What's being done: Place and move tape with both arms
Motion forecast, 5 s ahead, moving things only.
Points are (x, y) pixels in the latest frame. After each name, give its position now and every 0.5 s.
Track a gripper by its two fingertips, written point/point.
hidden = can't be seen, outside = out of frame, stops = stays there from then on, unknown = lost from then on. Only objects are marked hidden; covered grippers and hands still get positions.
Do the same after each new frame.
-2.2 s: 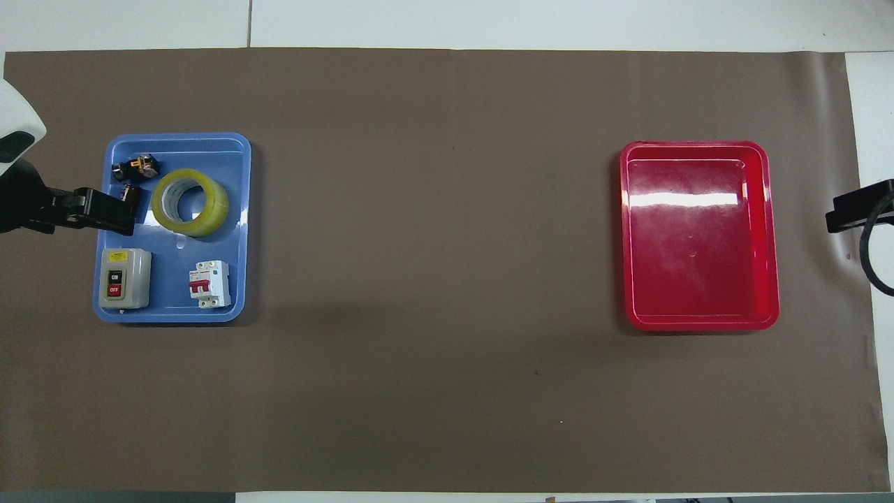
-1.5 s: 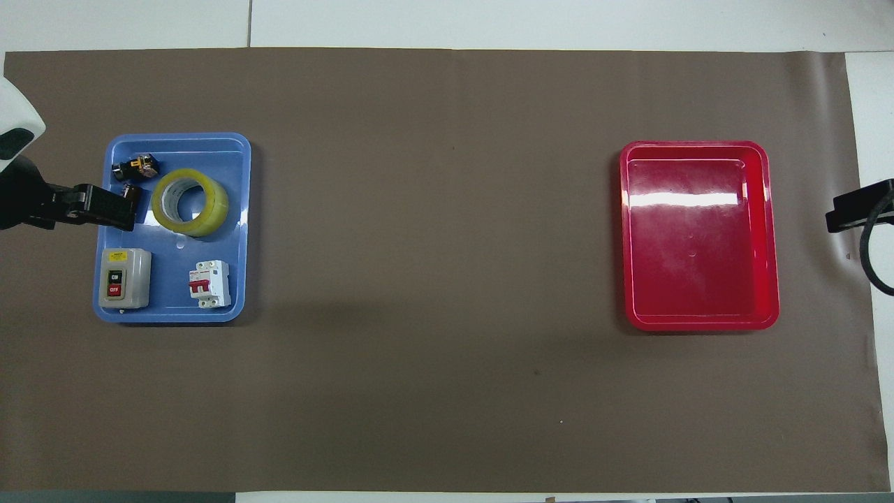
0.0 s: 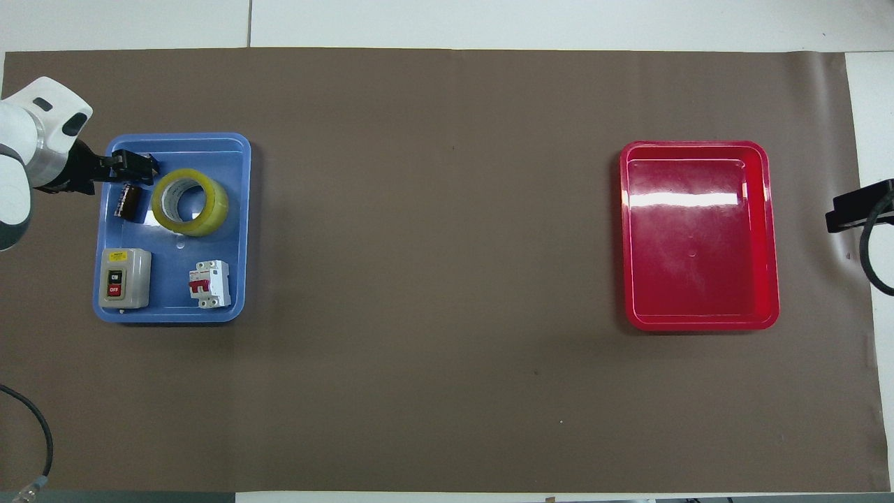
yellow tape roll: (190, 203) (190, 203) (190, 203) (190, 203) (204, 175) (379, 198) (465, 222) (473, 229) stops
robot's left gripper: (141, 175)/(85, 184) (165, 193)/(119, 202) (168, 201)/(139, 208) (163, 206)/(152, 208) (172, 180)/(159, 183) (359, 204)/(347, 208) (443, 223)/(432, 227) (451, 231)/(441, 235) (459, 234)/(436, 242) (393, 184)/(340, 211) (175, 194)/(104, 213)
robot's right gripper: outside/(837, 222) outside/(837, 222) outside/(837, 222) outside/(836, 222) outside/(836, 222) outside/(836, 222) outside/(837, 221) outside/(840, 221) outside/(837, 215) outside/(820, 214) (683, 195)/(614, 208)

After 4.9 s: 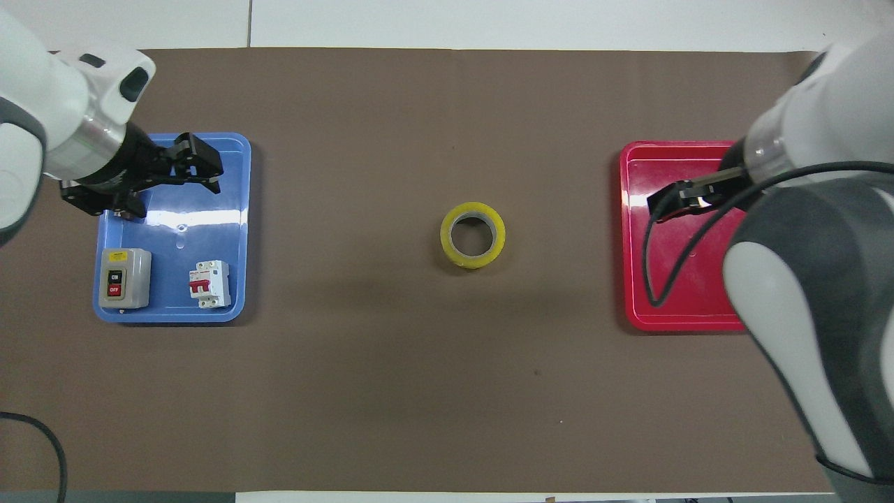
yellow tape roll: (474, 235) (474, 235) (474, 235) (475, 235) (509, 237) (645, 214) (692, 227) (699, 240) stops
robot's left gripper: (206, 184)/(138, 207) (111, 223)/(34, 233) (118, 235)/(42, 244) (127, 234)/(51, 242) (123, 234)/(46, 242) (129, 234)/(53, 241) (137, 235)/(61, 240) (137, 235)/(60, 240) stops
robot's right gripper: (727, 198)/(654, 213) (545, 203)/(491, 216) (532, 216)/(486, 233) (520, 227)/(491, 238) (530, 230)/(520, 233) (681, 203)/(669, 208) (732, 222)/(722, 227) (725, 231)/(716, 236) (741, 213)/(704, 227) (797, 185)/(730, 192) outside/(815, 221)

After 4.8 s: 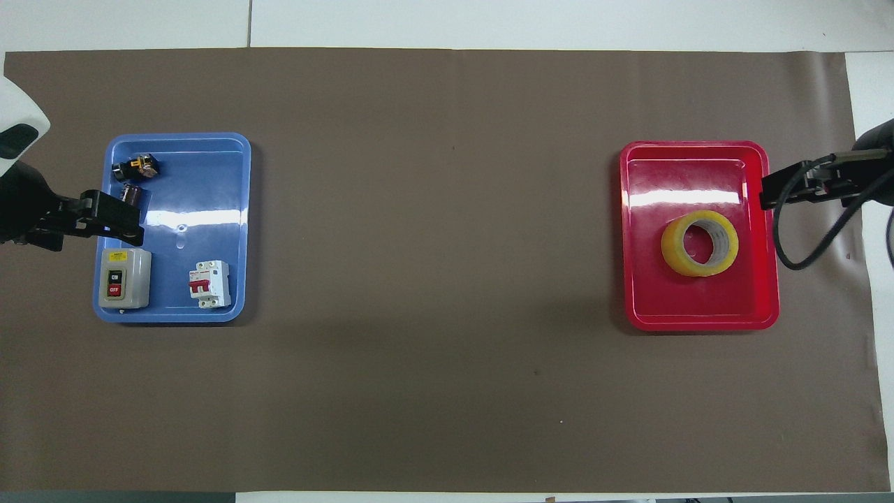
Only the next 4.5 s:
robot's right gripper: (844, 196)/(766, 200) outside/(849, 242) outside/(857, 233) outside/(837, 226) outside/(829, 228) outside/(836, 216) outside/(844, 212) outside/(836, 219) stops

